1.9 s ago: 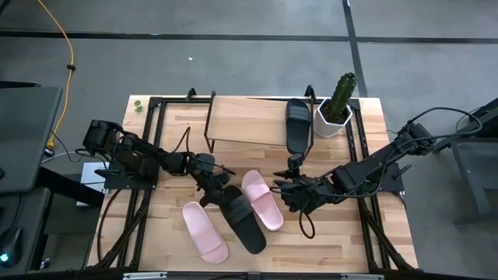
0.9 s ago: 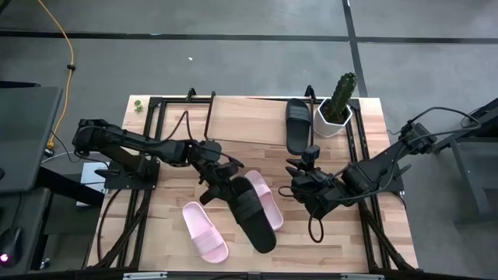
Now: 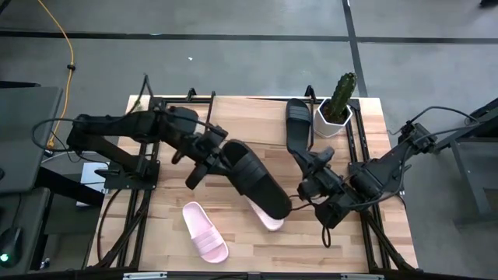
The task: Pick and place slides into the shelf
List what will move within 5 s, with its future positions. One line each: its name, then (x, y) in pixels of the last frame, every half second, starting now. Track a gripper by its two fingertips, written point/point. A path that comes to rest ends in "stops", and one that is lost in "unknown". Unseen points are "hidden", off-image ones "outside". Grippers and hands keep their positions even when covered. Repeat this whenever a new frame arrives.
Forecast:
black slide sandal: (256, 180) (252, 161) (249, 150) (248, 149) (249, 149) (251, 151) (254, 154) (255, 156) (256, 157) (257, 156) (258, 147)
robot's left gripper: (236, 174)/(235, 175) (228, 155)/(228, 156) (227, 150)/(227, 150) (228, 148)/(228, 148) (228, 149)/(228, 149) (229, 149)/(229, 150) (231, 150)/(231, 151) (236, 156)/(236, 156) (237, 155)/(237, 156) (238, 150)/(237, 156) (233, 128)/(232, 144)
robot's right gripper: (294, 154)/(295, 149) (296, 160)/(297, 157) (297, 163)/(299, 157) (291, 174)/(290, 171) (289, 175)/(289, 173) (290, 172)/(290, 169) (286, 175)/(286, 172) stops

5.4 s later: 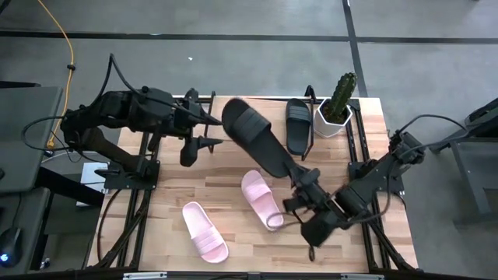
black slide sandal: (258, 137) (261, 122) (263, 108) (265, 109) (270, 107) (271, 112) (273, 117) (274, 117) (275, 116) (275, 117) (273, 122)
robot's left gripper: (221, 125)/(222, 142) (221, 136)/(219, 153) stops
robot's right gripper: (283, 159)/(284, 158) (283, 139)/(283, 138) (280, 134)/(281, 133) (279, 135)/(279, 134) (282, 132)/(283, 131) (281, 137)/(281, 135) (283, 139)/(283, 138) (282, 143)/(282, 142) (281, 139)/(281, 137) (281, 139)/(282, 138) (282, 144)/(283, 142)

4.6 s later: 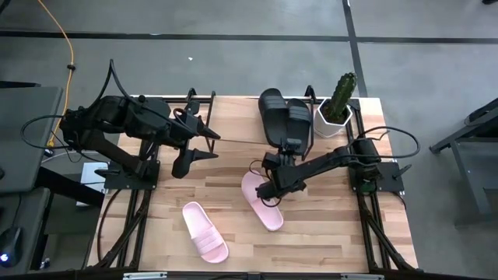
robot's left gripper: (220, 139)/(218, 156) (220, 139)/(218, 156) (220, 139)/(218, 156) (220, 139)/(218, 156) (220, 139)/(218, 156) (220, 139)/(218, 156) (220, 139)/(218, 156) (223, 136)/(221, 154) (217, 120)/(216, 138) stops
robot's right gripper: (282, 140)/(282, 139) (282, 145)/(284, 142) (283, 147)/(284, 142) (282, 150)/(283, 144) (283, 154)/(285, 147) (283, 160)/(285, 153) (275, 157)/(278, 148) (288, 143)/(291, 132) (279, 135)/(281, 125) (278, 125)/(280, 115) (277, 125)/(279, 116)

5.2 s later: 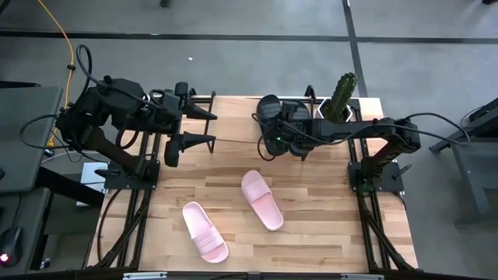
black slide sandal: (272, 124) (274, 123) (275, 122) (276, 121) (278, 116) stops
robot's left gripper: (217, 119)/(216, 138) (218, 122)/(217, 140) (222, 125)/(221, 143) (222, 125)/(221, 143) (222, 127)/(221, 146) stops
robot's right gripper: (275, 124)/(276, 115) (275, 118)/(275, 118) (281, 115)/(281, 114) (282, 112)/(282, 112) (284, 106)/(284, 106) (289, 109)/(289, 109) (287, 110)/(288, 109) (286, 111)/(289, 104) (285, 113)/(287, 107) (280, 126)/(283, 118) (274, 156)/(275, 147)

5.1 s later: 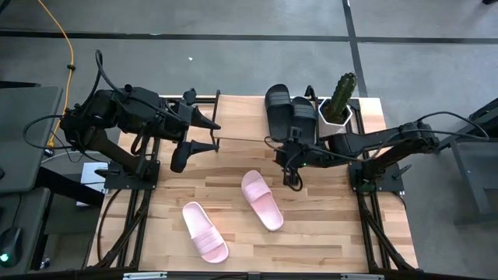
robot's left gripper: (220, 129)/(219, 147) (216, 141)/(215, 157) (211, 158)/(211, 173) (212, 180)/(212, 194) (211, 195)/(211, 208) (206, 211)/(205, 224) (204, 221)/(203, 233) (204, 228)/(203, 239) (204, 233)/(204, 243) (205, 235)/(204, 245) (205, 241)/(204, 246)
robot's right gripper: (274, 160)/(274, 151) (270, 174)/(270, 166) (271, 174)/(271, 166) (271, 173)/(271, 165) (273, 173)/(273, 164) (275, 174)/(274, 166) (275, 177)/(275, 168) (276, 180)/(275, 171) stops

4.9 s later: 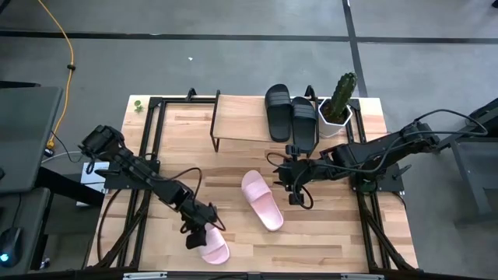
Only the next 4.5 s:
pink slide sandal: (207, 233) (209, 236) (212, 238) (221, 238) (230, 218) (236, 195) (240, 175) (240, 170) (240, 166) (240, 163)
robot's left gripper: (205, 239)/(205, 246) (205, 245)/(205, 246) (209, 247)/(209, 248) (218, 247)/(218, 247) (226, 229)/(226, 229) (233, 202)/(233, 202) (234, 179)/(234, 179) (236, 168)/(236, 168) stops
robot's right gripper: (274, 182)/(274, 173) (274, 182)/(274, 173) (274, 177)/(273, 168) (275, 172)/(275, 163) (282, 167)/(283, 158) (284, 162)/(285, 155) (288, 165)/(289, 160) (287, 171)/(287, 164) (279, 178)/(278, 172) (273, 184)/(272, 178)

